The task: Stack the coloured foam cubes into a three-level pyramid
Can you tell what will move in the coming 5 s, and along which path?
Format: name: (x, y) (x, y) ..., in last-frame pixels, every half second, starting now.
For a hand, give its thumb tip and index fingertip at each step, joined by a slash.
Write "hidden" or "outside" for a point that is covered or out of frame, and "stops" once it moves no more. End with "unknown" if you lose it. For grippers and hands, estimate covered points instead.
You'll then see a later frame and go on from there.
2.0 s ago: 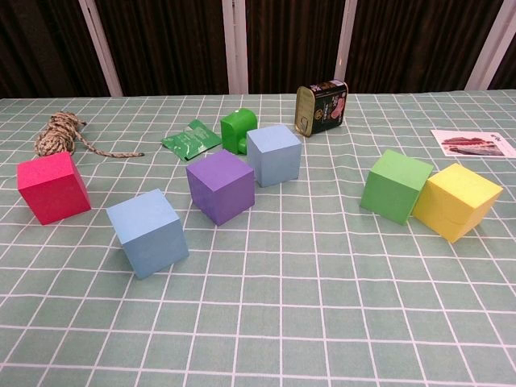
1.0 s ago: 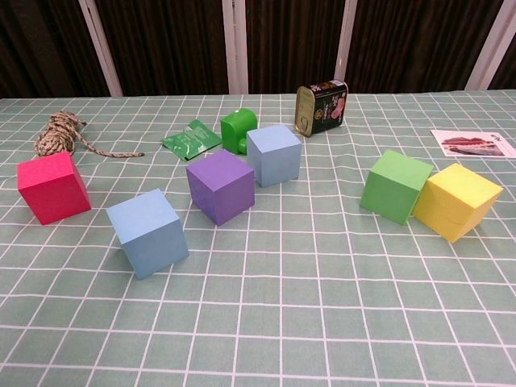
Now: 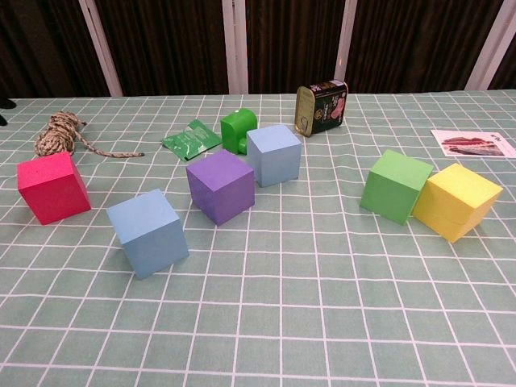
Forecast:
light blue foam cube: (148, 233) (148, 233) (148, 233) (148, 233) (148, 233) (148, 233) (148, 233) (142, 237) (147, 220) (165, 212) (186, 212)
left robot hand: (0, 198)/(14, 106) (63, 235)/(127, 139) (114, 240)/(181, 163) (132, 234)/(202, 161) (114, 232)/(198, 158) (107, 239)/(193, 168) (106, 250)/(192, 182) (116, 255)/(194, 183) (130, 237)/(184, 162) (163, 226)/(191, 145) (190, 224)/(207, 147)

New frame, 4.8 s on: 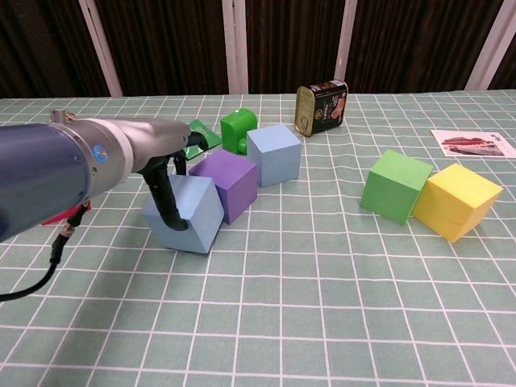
light blue foam cube: (184, 213) (189, 210) (198, 210) (205, 211) stops
purple foam cube: (224, 185) (227, 179) (228, 177) stops
left robot hand: (186, 226)/(206, 148) (197, 223)/(208, 146) (209, 221)/(211, 147) (217, 222)/(216, 148) (215, 224)/(217, 151) (207, 225)/(212, 151) (194, 222)/(202, 145) (131, 182)/(146, 97) (35, 164)/(44, 86) (27, 192)/(36, 120) (47, 206)/(52, 136)

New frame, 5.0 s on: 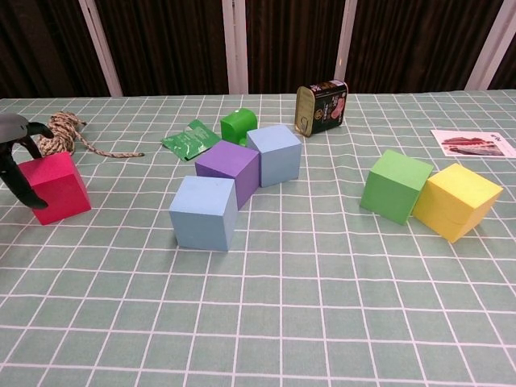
light blue foam cube: (204, 213) (204, 213) (204, 213) (204, 213) (204, 213) (204, 213) (206, 213) (217, 214) (231, 216) (239, 219) (247, 220)
red foam cube: (53, 188) (53, 189) (76, 183) (106, 191) (126, 199) (139, 205) (149, 208) (165, 211) (179, 212) (187, 215) (194, 216)
left robot hand: (47, 206)/(52, 136) (47, 198)/(54, 136) (65, 191)/(90, 128) (90, 199)/(138, 137) (110, 208)/(159, 146) (125, 214)/(172, 151) (137, 217)/(183, 154) (154, 221)/(200, 156) (168, 224)/(214, 158) (175, 226)/(221, 160) (183, 226)/(228, 159)

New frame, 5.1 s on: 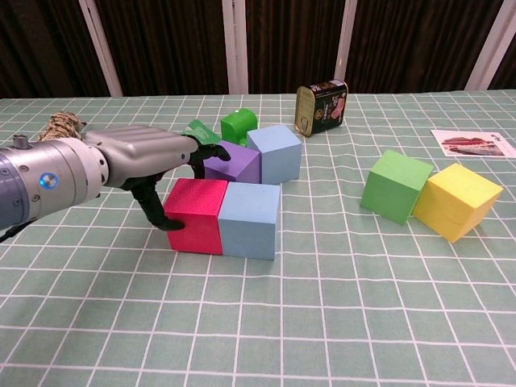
left robot hand: (185, 226)/(230, 159) (189, 228)/(233, 160) (191, 228)/(234, 160) (188, 229)/(233, 159) (188, 232)/(232, 160) (164, 218)/(210, 144) (132, 236)/(187, 162) (127, 256)/(187, 180) (133, 264)/(196, 184) (127, 256)/(189, 179) (68, 209)/(121, 110)

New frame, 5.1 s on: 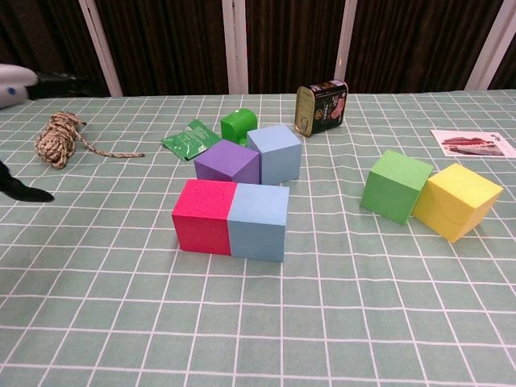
yellow foam cube: (456, 202) (456, 202) (456, 202) (456, 202) (455, 198) (454, 198) (454, 197) (466, 194) (466, 193) (472, 188) (477, 199)
right robot hand: outside outside outside (473, 221)/(461, 151) (460, 214)/(453, 148) (443, 214)/(440, 147) (446, 202)/(449, 139) (470, 200)/(471, 137) (468, 200)/(468, 136) (477, 196)/(472, 128) (490, 210)/(468, 132)

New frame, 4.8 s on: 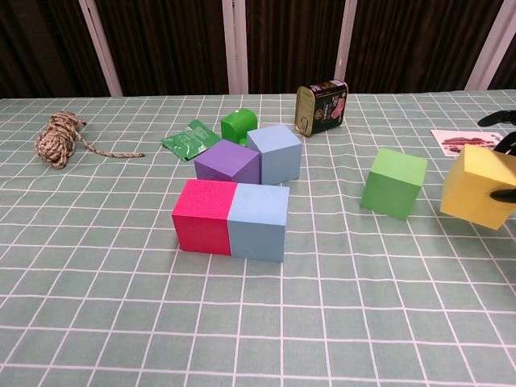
yellow foam cube: (481, 186) (465, 213) (426, 223) (388, 224) (358, 218) (338, 217) (327, 221) (322, 226) stops
right robot hand: (491, 195)/(479, 123) (481, 226)/(449, 143) (438, 236)/(408, 154) (395, 238)/(371, 157) (363, 233)/(343, 151) (342, 234)/(324, 150) (330, 238)/(313, 154) (325, 243)/(307, 160) (323, 244)/(306, 162) stops

